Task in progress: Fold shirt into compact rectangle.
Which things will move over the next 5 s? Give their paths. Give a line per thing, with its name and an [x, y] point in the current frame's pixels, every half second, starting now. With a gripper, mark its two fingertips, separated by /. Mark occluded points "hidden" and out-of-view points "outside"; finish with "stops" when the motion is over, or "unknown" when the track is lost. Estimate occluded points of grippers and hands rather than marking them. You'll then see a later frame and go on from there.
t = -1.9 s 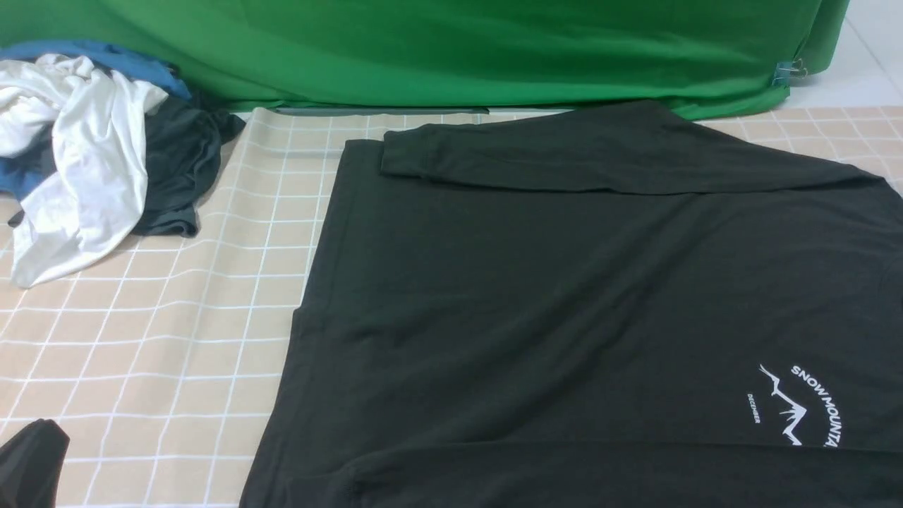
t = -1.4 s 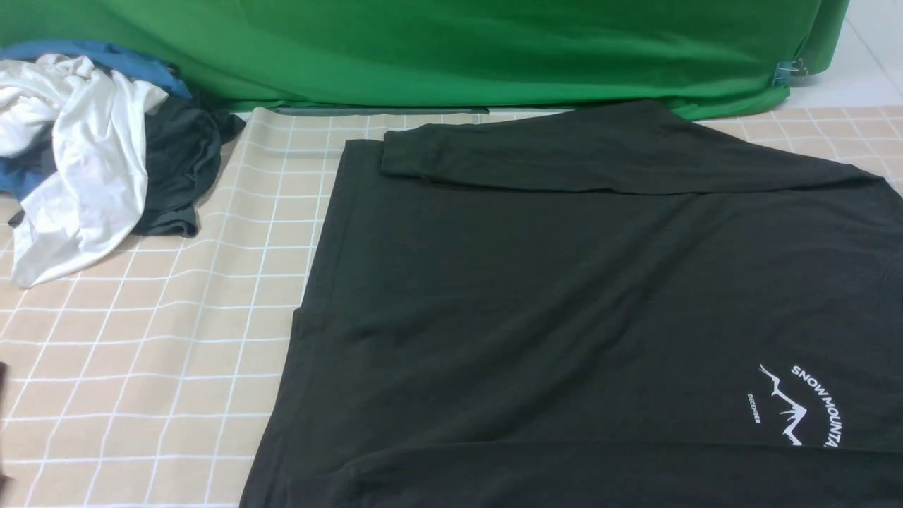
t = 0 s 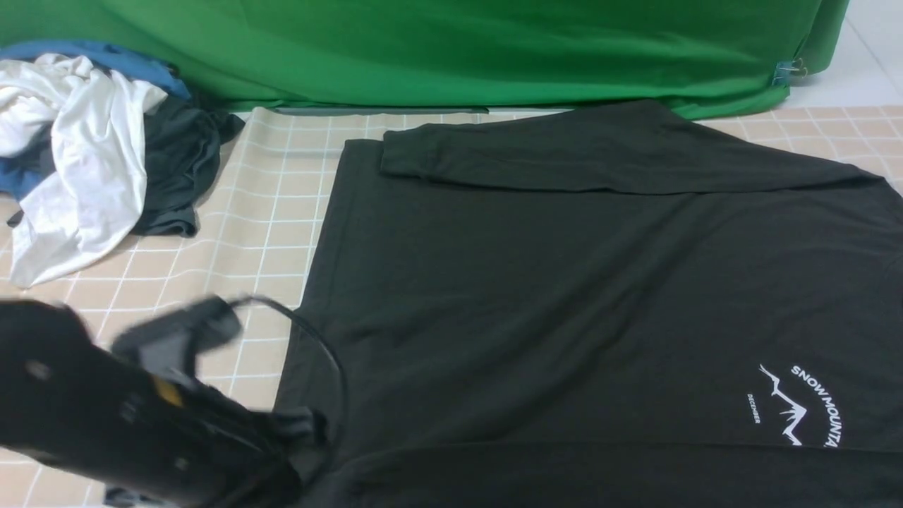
robot's left gripper: [282, 477]/[284, 476] [279, 493]/[305, 492] [295, 487]/[324, 488] [317, 407]/[321, 408] [324, 207]/[328, 208] [311, 216]/[314, 216] [310, 180]/[337, 184] [368, 126]/[386, 122] [379, 161]/[414, 155] [390, 145]/[393, 145] [357, 118]/[360, 117]
robot's right gripper: outside [854, 362]/[859, 360] [848, 369]/[853, 367] [848, 369]/[852, 367] [838, 346]/[843, 344] [836, 340]/[841, 338] [835, 340]/[842, 337] [833, 342]/[840, 338] [832, 342]/[841, 338] [832, 345]/[842, 340] [883, 309]/[896, 304]

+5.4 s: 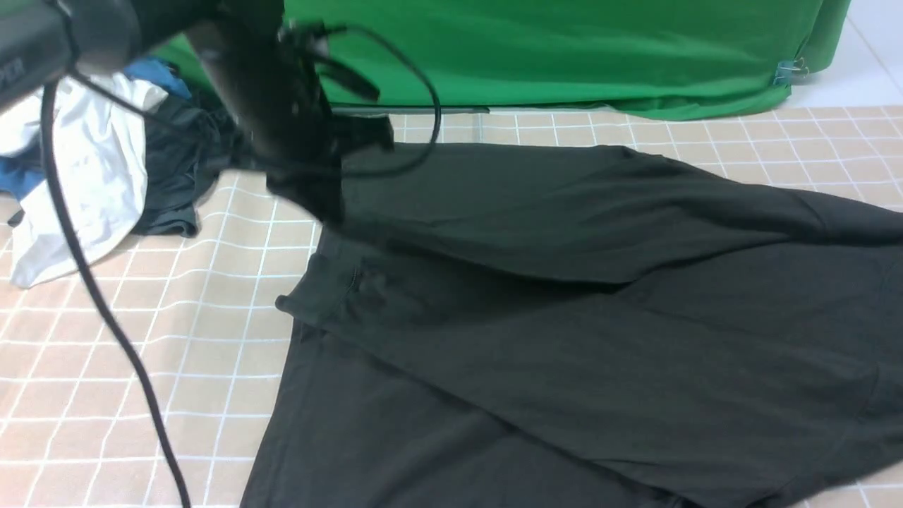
dark grey long-sleeve shirt: [577, 336] [577, 336] [577, 336] [577, 336] [577, 336] [577, 336] [577, 336] [577, 336] [553, 328] [530, 320] [511, 313]
robot's left gripper: [329, 213]/[333, 213] [319, 273]/[329, 272] [316, 266]/[334, 266] [372, 262]/[374, 262] [386, 316]/[387, 316] [341, 253]/[342, 253] [314, 135]/[323, 132] [333, 177]/[370, 172] [357, 176]/[359, 176] [265, 145]/[266, 146] [193, 88]/[207, 88]
robot's right gripper: outside outside outside [856, 193]/[883, 200] [792, 213]/[795, 214] [809, 173]/[813, 174] [810, 124]/[815, 125] [776, 135]/[782, 135] [776, 140]/[782, 139] [776, 155]/[784, 155] [810, 183]/[819, 183]

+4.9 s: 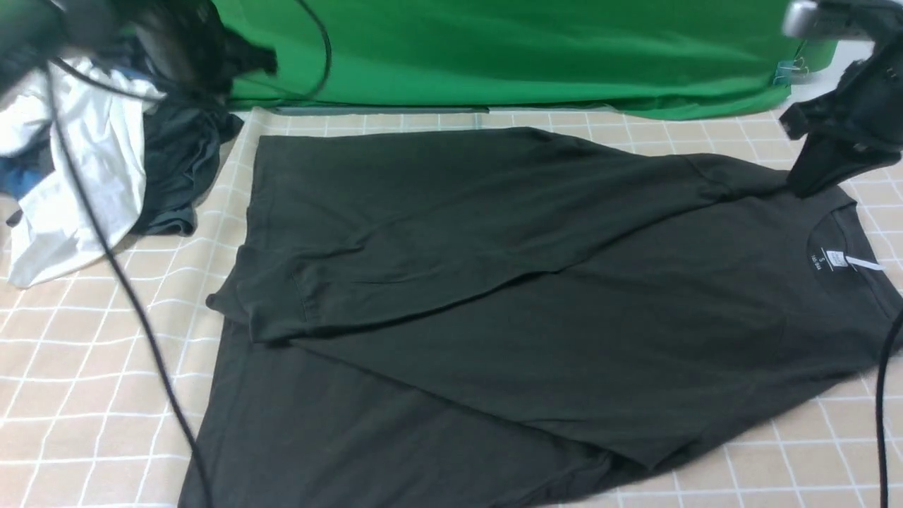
dark grey long-sleeve shirt: [511, 313] [511, 313] [511, 313] [512, 314] [517, 317] [522, 320] [528, 325] stops
robot's left gripper: [200, 90]/[215, 91] [256, 275]/[257, 275] [177, 501]/[199, 498] [193, 482]/[232, 474] [200, 481]/[239, 473] [201, 480]/[239, 473] [189, 489]/[229, 484] [191, 499]/[224, 494] [223, 502]/[227, 501] [216, 489]/[217, 489] [214, 433]/[231, 427]
robot's right gripper: [795, 184]/[804, 184] [819, 313]/[849, 313] [783, 356]/[829, 350] [758, 369]/[827, 366] [790, 383]/[795, 382] [867, 393]/[872, 393] [884, 408]/[894, 406] [849, 426]/[884, 420] [694, 450]/[697, 448] [693, 499]/[696, 496] [720, 415]/[723, 412]

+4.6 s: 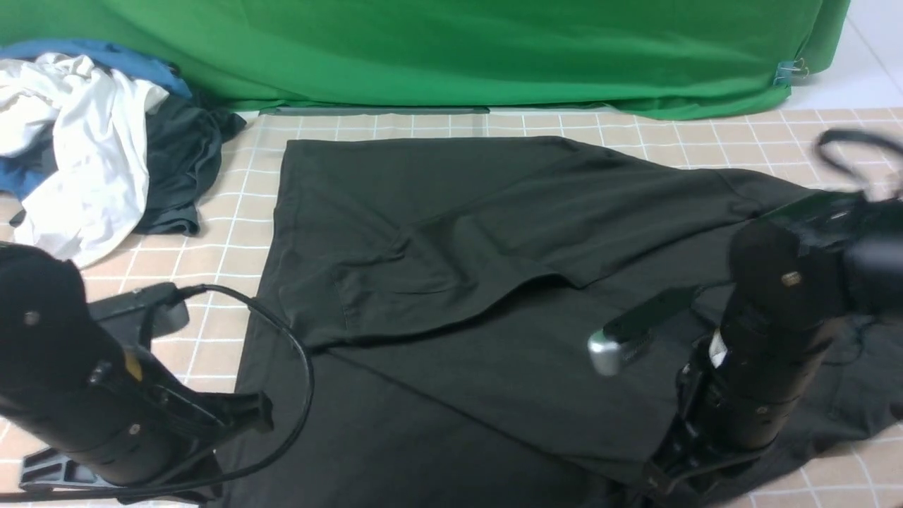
robot's left gripper: [208, 485]/[210, 485] [226, 384]/[252, 374] [275, 308]/[322, 297] [300, 330]/[310, 328] [268, 290]/[272, 290] [218, 310]/[241, 307] [207, 487]/[221, 482] outside outside outside outside
robot's right gripper: [693, 483]/[696, 481] [724, 410]/[727, 408] [727, 413]/[731, 410] [726, 412]/[730, 409] [721, 407]/[727, 403] [720, 407]/[728, 402] [719, 402]/[730, 395] [709, 387]/[720, 379] [822, 380]/[839, 372] [860, 430]/outside [793, 457]/[851, 468]

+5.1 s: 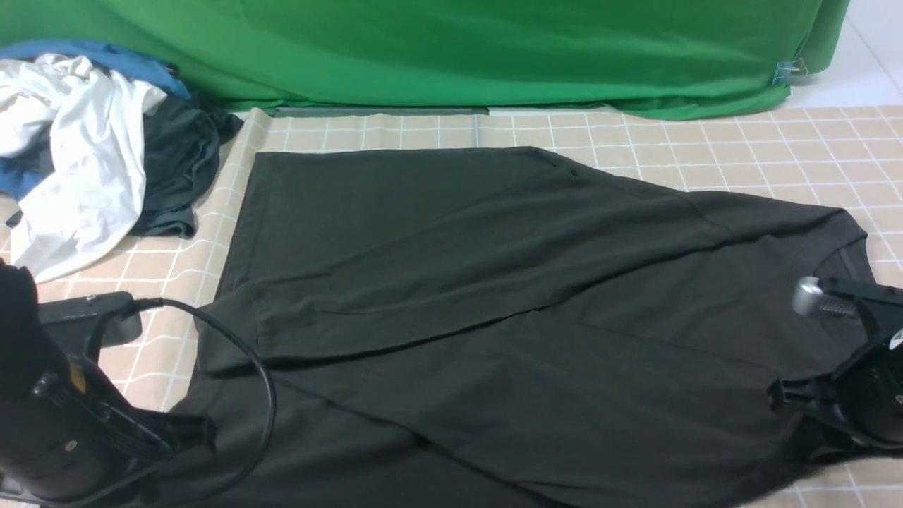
dark grey long-sleeve shirt: [522, 343] [513, 287] [521, 244] [529, 232] [528, 231] [525, 229] [519, 224] [519, 224] [518, 220] [516, 217] [516, 224]
robot's left gripper: [134, 502]/[139, 501] [151, 324]/[155, 322] [200, 166]/[203, 164] [245, 166]/[248, 165] [247, 162]/[249, 161] [250, 162]/[253, 160] [239, 125]/[241, 123] [237, 127]/[240, 125] [234, 128]/[236, 127] [233, 141]/[236, 139] [224, 128]/[244, 117]
robot's right gripper: [798, 449]/[825, 453] [829, 374]/[838, 374] [771, 186]/[778, 186] [710, 142]/[738, 144] [562, 210]/[593, 196] [549, 172]/[557, 170] [554, 132]/[557, 131] [534, 156]/[564, 148] [554, 117]/[557, 116] [559, 113]/[562, 112] [552, 108]/[564, 106]

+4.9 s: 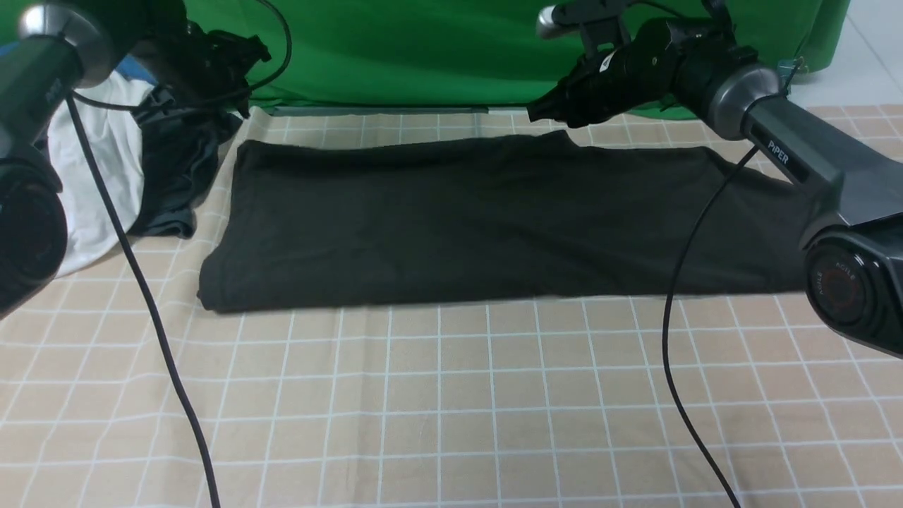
dark grey long-sleeve shirt: [516, 224] [516, 224] [516, 224] [516, 224] [516, 224] [508, 226] [507, 231] [500, 272] [479, 376] [477, 385] [477, 385]
robot's left gripper: [224, 121]/[243, 111] [300, 148]/[301, 148] [214, 239]/[215, 239] [206, 266]/[238, 255] [213, 291]/[258, 276] [201, 259]/[218, 255] [198, 258]/[215, 255] [162, 285]/[180, 280] [109, 405]/[130, 396] [101, 313]/[142, 297] [213, 400]/[214, 399]
robot's right gripper: [555, 110]/[561, 109] [570, 119]/[586, 114] [699, 140]/[703, 139] [740, 207]/[744, 206] [744, 214]/[748, 213] [890, 212]/outside [814, 270]/[857, 279] [887, 302]/[896, 302] outside outside [747, 340]/[751, 340]

